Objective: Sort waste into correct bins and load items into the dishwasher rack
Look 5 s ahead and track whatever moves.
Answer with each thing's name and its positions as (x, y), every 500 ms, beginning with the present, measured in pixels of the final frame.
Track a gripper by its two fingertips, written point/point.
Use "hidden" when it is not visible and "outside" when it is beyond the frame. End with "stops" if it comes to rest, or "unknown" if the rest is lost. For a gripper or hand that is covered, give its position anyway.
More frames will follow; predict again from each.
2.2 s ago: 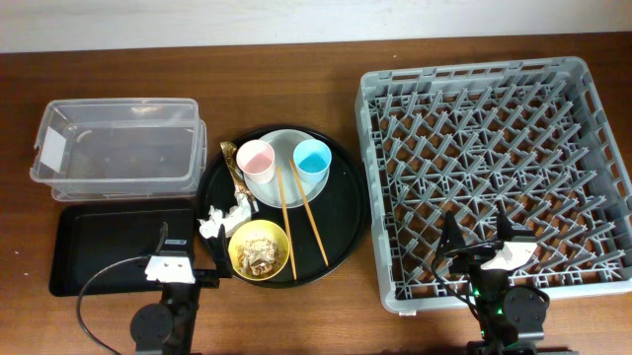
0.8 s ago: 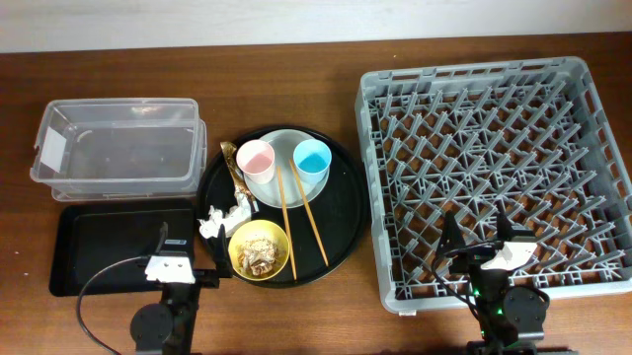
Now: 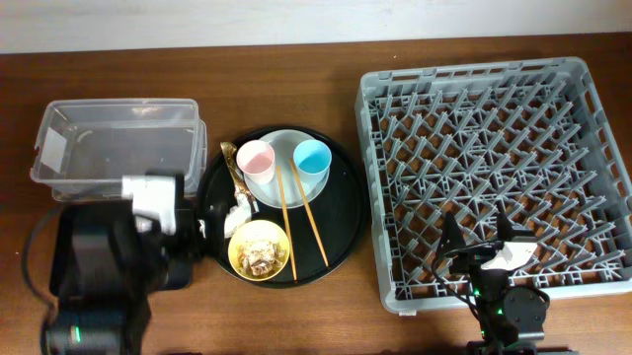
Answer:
crumpled white napkin: (225, 217) (225, 217) (225, 217) hidden hidden (163, 155) stops
robot's left gripper: (169, 199)/(225, 203) (202, 215)/(206, 213) (204, 230)/(232, 218) (212, 235)/(238, 224) (219, 202)/(219, 202) (149, 146)/(165, 136) (185, 162)/(194, 157) (277, 258)/(291, 259) (281, 247)/(298, 249) (285, 253)/(293, 254) (287, 255)/(287, 255)

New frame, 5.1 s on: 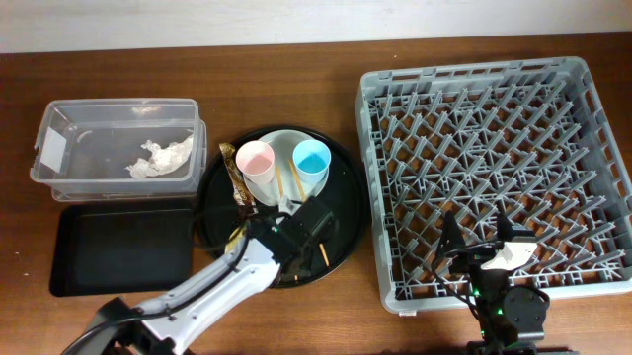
yellow bowl: (255, 247) (196, 233) (136, 219) (125, 212) (119, 217) (120, 219) (153, 215) (209, 228) (258, 244) stops
beige food scraps: hidden hidden (129, 230) (130, 248) stops
robot's left gripper: (285, 255)/(285, 255) (237, 210)/(237, 210) (144, 200)/(144, 200) (119, 206)/(119, 206) (102, 214)/(102, 214) (103, 215)/(103, 215) (139, 204)/(139, 204) (237, 224)/(237, 224) (285, 243)/(285, 243) (266, 239)/(288, 240) (219, 181)/(232, 177)

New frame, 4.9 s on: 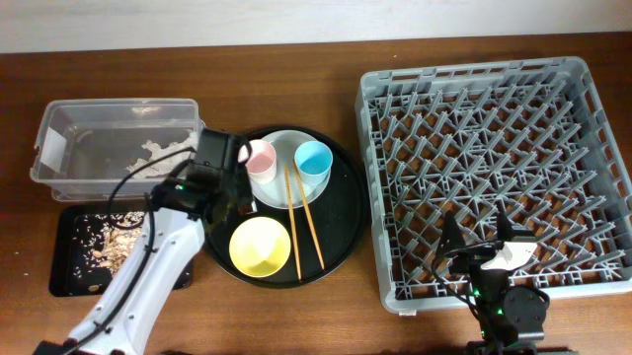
gold and brown wrapper: (238, 177) (238, 177) (237, 178) (222, 165) (185, 143) (158, 144) (157, 149) (157, 149) (157, 149) hidden (157, 149)
robot's left gripper: (222, 186)/(237, 183) (221, 180)/(229, 177) (225, 173)/(233, 170) (232, 173)/(232, 173) (156, 133)/(158, 133) (128, 145)/(158, 123) (235, 186)/(267, 176) (243, 193)/(281, 187) (214, 184)/(261, 172) (144, 150)/(188, 123) (100, 186)/(137, 148)
robot's right gripper: (450, 212)/(498, 215) (450, 212)/(498, 215) (450, 212)/(498, 215) (450, 212)/(498, 215) (450, 212)/(498, 215) (450, 212)/(498, 215) (450, 212)/(498, 215) (450, 212)/(498, 215) (450, 212)/(498, 215) (443, 214)/(490, 213) (441, 207)/(486, 205)

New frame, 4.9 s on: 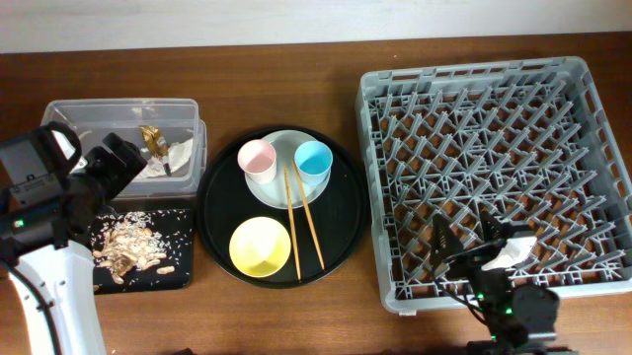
wooden chopstick: (308, 215) (308, 215) (308, 215) (308, 215) (308, 215) (309, 214) (307, 204) (316, 183) (365, 171) (414, 159) (404, 177)
robot's right gripper: (438, 215)/(481, 212) (419, 156)/(447, 156) (333, 213)/(346, 210) (315, 238)/(328, 232) (315, 228)/(328, 222) (305, 218)/(317, 213) (313, 220)/(313, 220) (330, 178)/(331, 178) (410, 164)/(411, 164) (416, 162)/(422, 162) (381, 171)/(395, 169)

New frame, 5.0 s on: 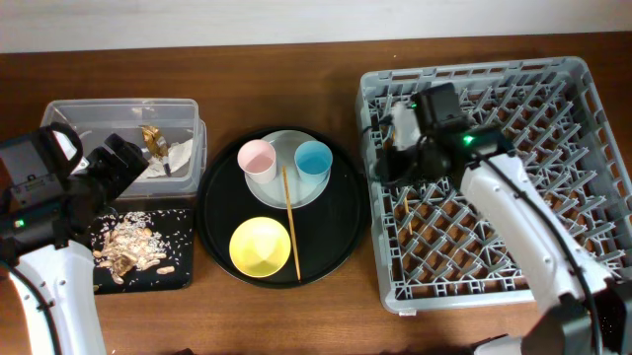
wooden chopstick: (291, 224) (291, 224) (291, 224) (293, 224) (297, 222) (300, 221) (346, 190) (388, 176) (405, 183) stops
robot's right gripper: (374, 172)/(388, 170) (294, 207)/(309, 204) (286, 217)/(300, 214) (291, 218)/(298, 217) (296, 222)/(301, 221) (300, 223)/(301, 223) (329, 195)/(329, 195) (420, 161)/(422, 161) (404, 169)/(418, 167) (304, 163)/(317, 153) (293, 171)/(304, 162)

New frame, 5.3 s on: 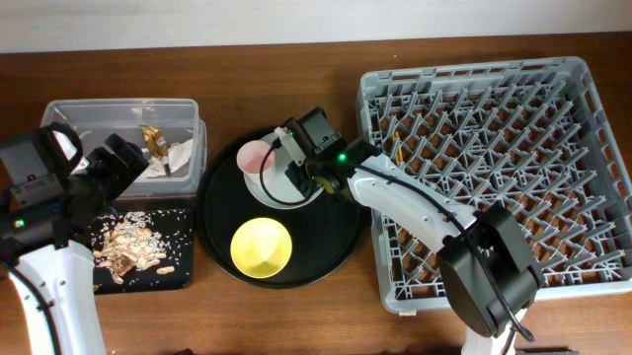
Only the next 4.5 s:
blue cup: hidden hidden hidden (360, 109) (369, 110) (381, 110) (383, 106) (386, 108) (387, 127) hidden
robot's right gripper: (297, 171)/(304, 165) (303, 170)/(303, 170) (326, 102)/(326, 102) (379, 95)/(379, 95) (386, 113)/(386, 113) (391, 122)/(391, 122) (381, 115)/(381, 115) (387, 132)/(389, 131) (414, 124)/(422, 123) (314, 147)/(325, 136)

